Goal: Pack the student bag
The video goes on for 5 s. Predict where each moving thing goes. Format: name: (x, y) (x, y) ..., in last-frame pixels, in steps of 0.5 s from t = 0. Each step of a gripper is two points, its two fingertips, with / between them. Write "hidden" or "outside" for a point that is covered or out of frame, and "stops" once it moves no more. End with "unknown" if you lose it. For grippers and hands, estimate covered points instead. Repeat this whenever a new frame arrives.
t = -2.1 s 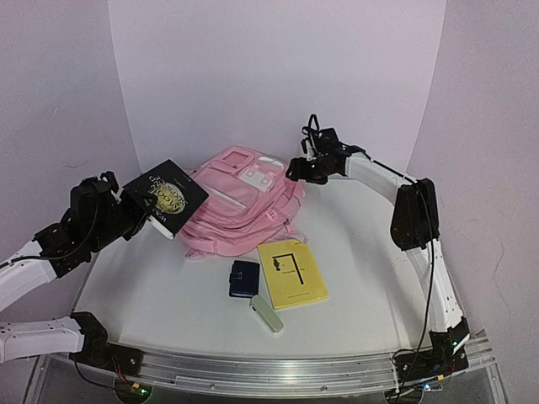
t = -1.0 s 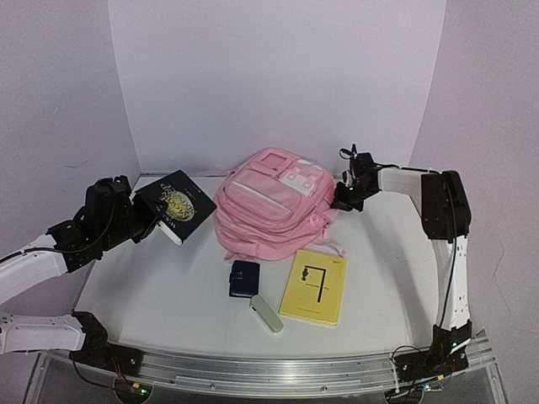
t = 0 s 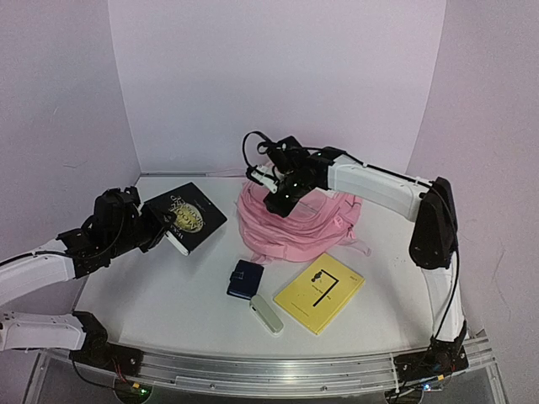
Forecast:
black book with gold emblem: (186, 217) (182, 216) (182, 218) (204, 220) (235, 208) (260, 195) (274, 186) (268, 189) (282, 183) (288, 188) (287, 192)
robot's left gripper: (171, 219)/(173, 215) (165, 218)/(167, 214) (166, 220)/(168, 216) (188, 223)/(190, 220) (222, 214)/(223, 210) (250, 199)/(251, 195) (268, 191)/(270, 183) (253, 198)/(258, 183) (267, 189)/(268, 185) (264, 203)/(274, 178) (243, 219)/(260, 192)
robot's right gripper: (271, 209)/(278, 200) (270, 224)/(274, 216) (273, 216)/(273, 216) (272, 187)/(272, 187) (271, 171)/(271, 171) (267, 174)/(267, 174) (265, 176)/(265, 176) (269, 172)/(269, 172) (267, 173)/(268, 173) (271, 169)/(271, 168) (267, 182)/(267, 182)

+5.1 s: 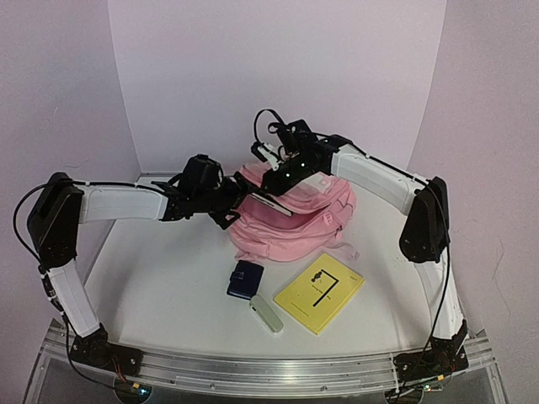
yellow book: (319, 292) (319, 292) (319, 292) (318, 293) (317, 294) (315, 293) (315, 293) (315, 293) (319, 291) (320, 283) (318, 273)
pale green stapler: (266, 314) (266, 314) (266, 314) (266, 314) (266, 314) (266, 314) (265, 315) (252, 320) (243, 323) stops
robot's left gripper: (240, 216)/(258, 189) (255, 230)/(282, 222) (280, 262)/(305, 272) (280, 267)/(306, 279) (279, 266)/(305, 278) (281, 272)/(305, 285) (296, 317)/(307, 333) (274, 321)/(282, 336) (275, 302)/(286, 314) (268, 293)/(279, 305) (267, 291)/(279, 303)
robot's right gripper: (264, 190)/(268, 187) (301, 215)/(318, 207) (340, 257)/(352, 252) (341, 269)/(349, 267) (344, 265)/(344, 265) (349, 253)/(352, 253) (349, 259)/(358, 260) (350, 260)/(358, 261) (345, 271)/(355, 272) (346, 271)/(351, 271) (345, 248)/(347, 249)

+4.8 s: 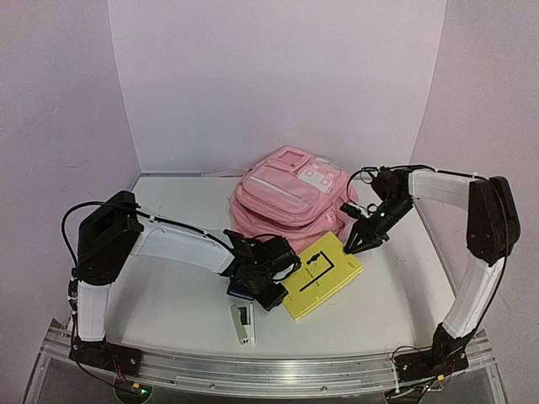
yellow book: (318, 275) (318, 269) (307, 256) (301, 245) (302, 245) (303, 245) (307, 234) (317, 174) (295, 150) (282, 150) (273, 159)
robot's left gripper: (267, 292)/(279, 303) (267, 288)/(281, 301) (267, 280)/(282, 291) (268, 260)/(287, 268) (269, 259)/(289, 266) (271, 257)/(291, 264) (264, 254)/(290, 262) (266, 219)/(293, 223) (258, 189)/(268, 178) (263, 186)/(262, 176) (256, 179)/(254, 173)
robot's right gripper: (345, 252)/(349, 253) (347, 243)/(347, 243) (324, 223)/(324, 223) (300, 201)/(306, 200) (326, 203)/(345, 202) (317, 230)/(326, 233) (324, 219)/(326, 220) (339, 156)/(340, 158) (329, 132)/(328, 134) (312, 140)/(312, 143) (305, 150)/(304, 152)

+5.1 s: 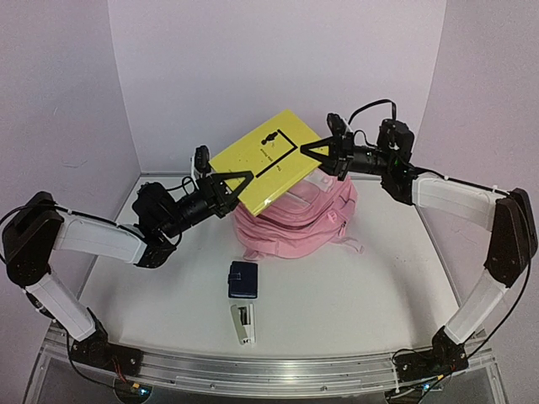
yellow book: (270, 162) (232, 179) (199, 197) (176, 211) (180, 215) (212, 222) (239, 208) (264, 194) (265, 197) (266, 200) (266, 201)
robot's left gripper: (252, 178)/(251, 174) (221, 197)/(221, 195) (178, 213)/(179, 209) (168, 222)/(170, 219) (171, 226)/(173, 222) (201, 232)/(202, 229) (232, 215)/(233, 212) (256, 202)/(258, 194) (248, 221)/(255, 202) (248, 228)/(255, 211) (248, 223)/(252, 213)
robot's right gripper: (302, 152)/(301, 155) (293, 147)/(303, 158) (265, 215)/(275, 202) (268, 221)/(274, 207) (272, 210)/(272, 210) (273, 178)/(273, 178) (270, 180)/(270, 180) (268, 182)/(268, 182) (274, 183)/(274, 183) (273, 189)/(273, 189) (271, 192)/(271, 192)

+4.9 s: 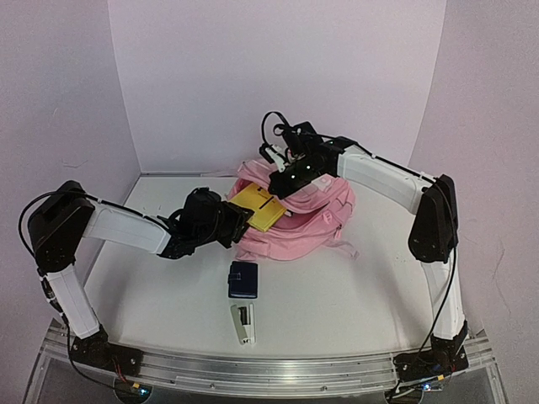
pink backpack: (293, 209) (293, 209) (291, 213) (295, 211) (302, 208) (309, 207) (312, 210) stops
black book with gold emblem: (288, 195) (288, 196) (287, 199) (291, 199) (300, 197) (306, 196) hidden hidden hidden hidden hidden
yellow book: (266, 201) (269, 200) (280, 193) (285, 192) hidden hidden hidden hidden hidden hidden hidden
robot's left gripper: (248, 224)/(252, 212) (253, 216)/(255, 213) (270, 204)/(271, 202) (270, 206)/(278, 196) (243, 212)/(262, 196) (219, 199)/(238, 186) (249, 187)/(260, 190) (259, 192)/(267, 194) (264, 198)/(270, 197) (270, 195)/(274, 193) (265, 194)/(272, 191)
robot's right gripper: (272, 191)/(272, 191) (270, 193)/(270, 193) (268, 192)/(268, 192) (272, 187)/(272, 187) (284, 193)/(284, 193) (332, 220)/(332, 220) (343, 226)/(343, 226) stops

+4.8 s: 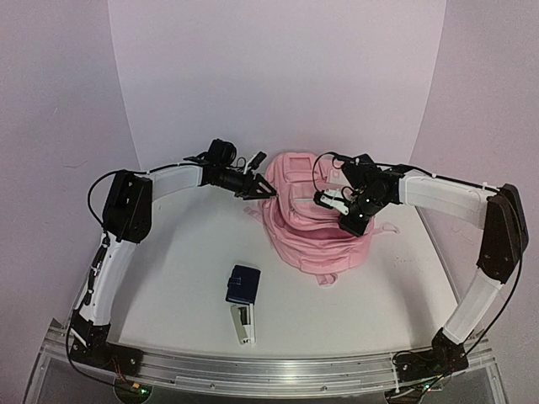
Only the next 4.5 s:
robot's left gripper: (269, 196)/(274, 193) (263, 186)/(269, 183) (270, 196)/(276, 194) (272, 199)/(275, 197) (268, 190)/(270, 190) (267, 191)/(273, 192) (274, 199)/(278, 202) (272, 210)/(273, 211) (271, 208)/(273, 209) (270, 205)/(272, 206)

